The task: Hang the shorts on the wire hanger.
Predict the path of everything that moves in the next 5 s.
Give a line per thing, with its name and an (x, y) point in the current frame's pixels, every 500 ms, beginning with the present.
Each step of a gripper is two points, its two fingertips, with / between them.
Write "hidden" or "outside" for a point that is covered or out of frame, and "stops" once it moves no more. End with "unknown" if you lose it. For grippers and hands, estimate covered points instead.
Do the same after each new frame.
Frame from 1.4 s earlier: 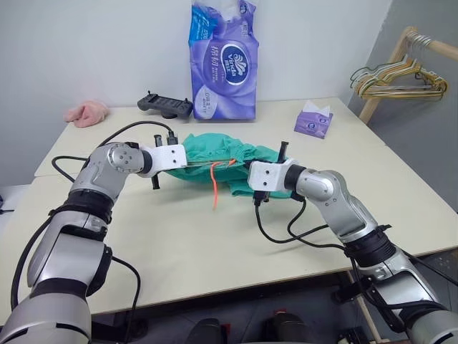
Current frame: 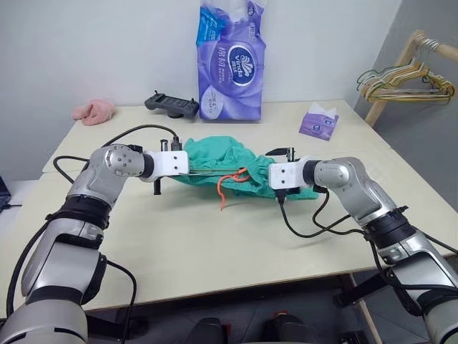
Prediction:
green shorts with orange drawstring: (235, 169) (235, 169) (236, 169) (237, 169) (237, 169) (237, 169) (237, 168) (237, 167) (251, 166) (273, 165) (383, 173)
wire hanger: (230, 171) (230, 171) (230, 171) (230, 171) (230, 170) (230, 169) (230, 167) (230, 168) (255, 163) (294, 157) hidden
left gripper: (192, 169)/(192, 172) (191, 169)/(191, 172) (191, 169)/(191, 172) (191, 169)/(191, 172) (191, 168)/(191, 171) (192, 168)/(192, 171) (192, 168)/(192, 171) (186, 153)/(188, 184) (198, 153)/(205, 187) (225, 161)/(239, 190) (293, 164)/(307, 196)
right gripper: (264, 155)/(263, 188) (271, 160)/(273, 193) (274, 164)/(277, 197) (264, 154)/(266, 188) (257, 147)/(257, 175) (252, 160)/(252, 169) (250, 163)/(250, 166) (250, 163)/(250, 166) (277, 166)/(276, 168) (319, 172)/(317, 174) outside

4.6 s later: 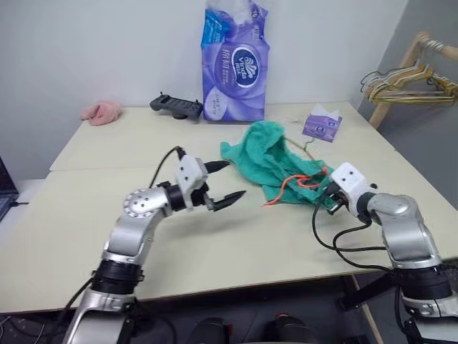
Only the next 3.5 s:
green shorts with orange drawstring: (278, 165) (409, 175) (431, 231) (450, 251) (438, 250) (428, 246) (432, 259) (442, 276)
left gripper: (230, 163)/(246, 191) (308, 164)/(322, 198) (341, 162)/(358, 198) (340, 162)/(356, 199) (336, 161)/(352, 196) (329, 162)/(344, 198) (292, 162)/(308, 191) (229, 153)/(250, 170)
right gripper: (328, 173)/(326, 176) outside outside outside outside outside outside (392, 162)/(351, 161)

